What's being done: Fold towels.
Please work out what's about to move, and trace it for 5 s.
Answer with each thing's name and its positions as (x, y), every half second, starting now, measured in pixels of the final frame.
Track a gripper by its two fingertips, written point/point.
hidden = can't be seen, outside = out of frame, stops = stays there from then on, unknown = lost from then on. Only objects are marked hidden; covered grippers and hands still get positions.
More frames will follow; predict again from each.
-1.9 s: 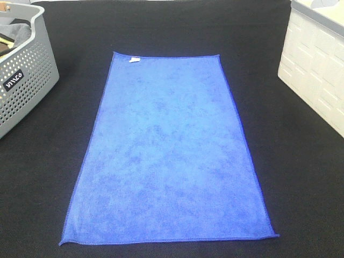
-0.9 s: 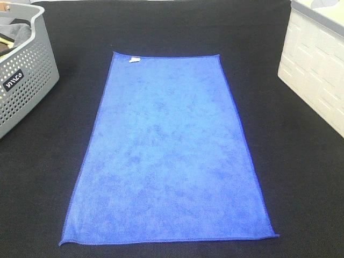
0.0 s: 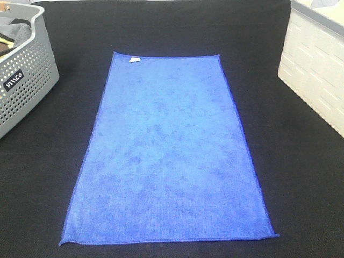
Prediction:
left gripper: outside outside outside outside outside outside outside (48, 176)/(18, 196) (77, 192)/(47, 209) (96, 203)/(68, 217) (104, 204)/(88, 213)
right gripper: outside outside outside outside outside outside outside (279, 190)/(318, 206) (250, 198)/(287, 214) (235, 199)/(266, 217) (239, 203)/(256, 214)

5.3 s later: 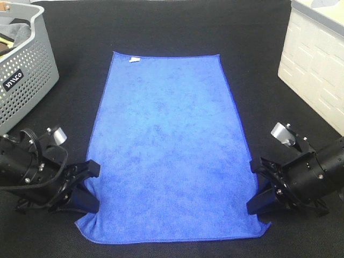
blue towel: (169, 156) (165, 162) (164, 176) (163, 170) (162, 143) (162, 120) (163, 104) (162, 102) (161, 104) stops
left gripper: (98, 207)/(95, 210) (78, 224)/(75, 226) (63, 252)/(60, 254) (59, 234)/(56, 237) (79, 167)/(77, 169) (106, 105)/(103, 107) (113, 72)/(110, 74) (117, 64)/(112, 66) (121, 64)/(111, 67) (124, 86)/(95, 88) (110, 110)/(76, 119)
right gripper: (248, 209)/(252, 211) (253, 226)/(256, 228) (273, 240)/(277, 243) (273, 225)/(277, 228) (257, 154)/(260, 156) (238, 91)/(240, 93) (228, 63)/(231, 65) (219, 60)/(230, 62) (209, 65)/(232, 69) (208, 81)/(233, 88) (216, 90)/(243, 99)

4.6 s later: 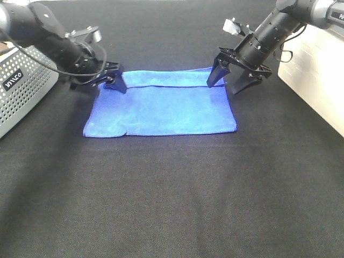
blue towel: (161, 104) (161, 104) (161, 104) (162, 104) (163, 104) (160, 123) (157, 138) (154, 135) (152, 122) (153, 119) (153, 119)
left gripper: (125, 91)/(90, 94) (107, 113)/(74, 123) (105, 119)/(74, 130) (114, 118)/(86, 127) (114, 125)/(110, 126) (95, 145)/(92, 146) (80, 162)/(76, 163) (77, 148)/(73, 149) (86, 117)/(76, 120) (97, 111)/(73, 119) (106, 111)/(67, 121)
right gripper: (209, 85)/(234, 93) (218, 92)/(245, 101) (225, 103)/(252, 114) (219, 113)/(242, 118) (223, 122)/(226, 123) (234, 137)/(238, 138) (244, 155)/(247, 156) (242, 140)/(245, 141) (230, 107)/(238, 110) (218, 106)/(238, 114) (210, 108)/(245, 120)

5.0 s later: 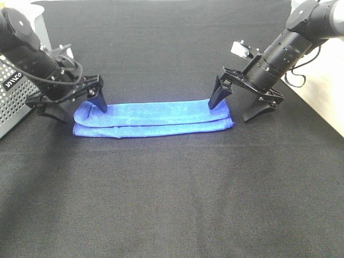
blue towel: (153, 119) (153, 119) (149, 118) (132, 112) (147, 110) (164, 113) (163, 114) (165, 115) (166, 116) stops
left gripper: (106, 111)/(67, 121) (103, 118)/(76, 124) (92, 116)/(82, 118) (77, 90)/(73, 91) (129, 77)/(121, 79) (190, 83)/(162, 93) (158, 41)/(125, 56) (144, 38)/(111, 52) (133, 41)/(100, 53) (122, 45)/(89, 54) (106, 12)/(67, 14)
right gripper: (210, 108)/(245, 120) (210, 108)/(245, 120) (210, 107)/(245, 120) (212, 95)/(248, 108) (217, 79)/(254, 93) (223, 67)/(262, 81) (197, 53)/(232, 75) (189, 65)/(225, 84) (184, 80)/(221, 95) (179, 96)/(216, 106) (209, 75)/(252, 77)

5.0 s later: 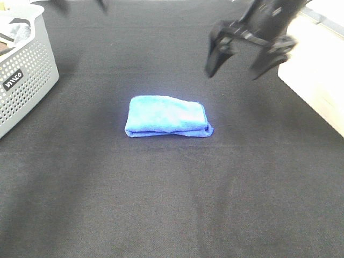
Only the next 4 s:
left gripper: (106, 12)/(67, 14) (62, 40)/(15, 33) outside outside outside outside outside outside outside
right gripper: (209, 75)/(252, 77) (253, 99)/(304, 94) outside outside outside outside outside outside outside

